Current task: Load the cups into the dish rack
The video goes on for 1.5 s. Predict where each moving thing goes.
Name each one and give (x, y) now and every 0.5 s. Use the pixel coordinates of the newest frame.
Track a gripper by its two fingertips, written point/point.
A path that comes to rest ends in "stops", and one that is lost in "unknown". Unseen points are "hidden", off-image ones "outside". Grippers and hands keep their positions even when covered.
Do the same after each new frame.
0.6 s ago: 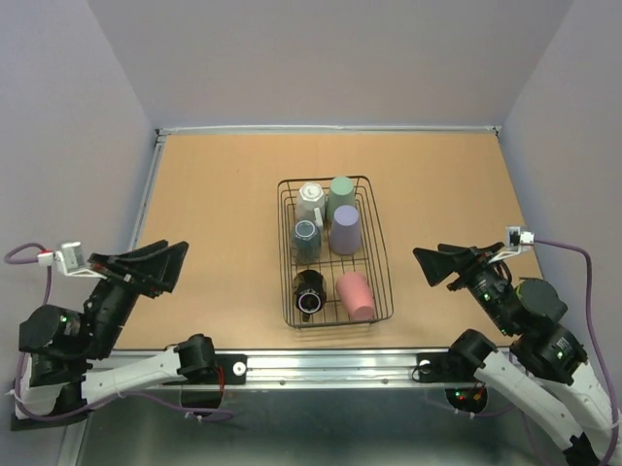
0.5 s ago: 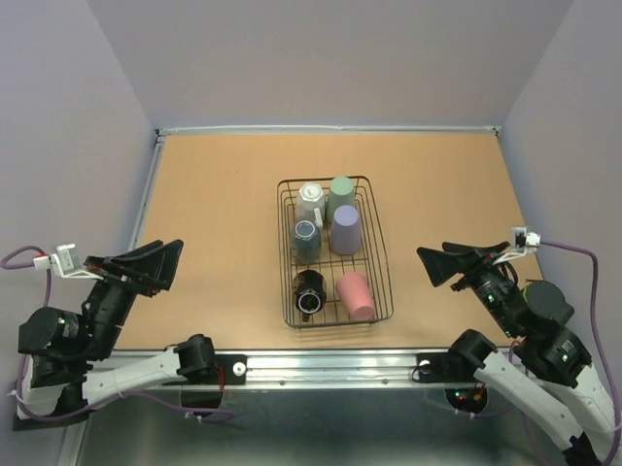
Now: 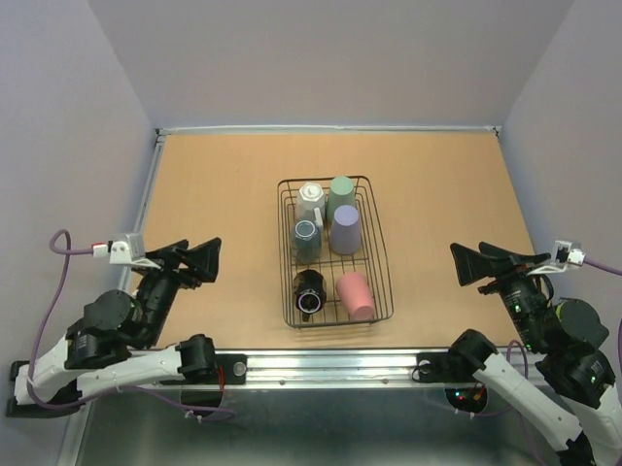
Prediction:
robot's left gripper: (188, 239)/(220, 238) (238, 237)/(274, 244) (235, 233)/(271, 240) (233, 232)/(270, 239)

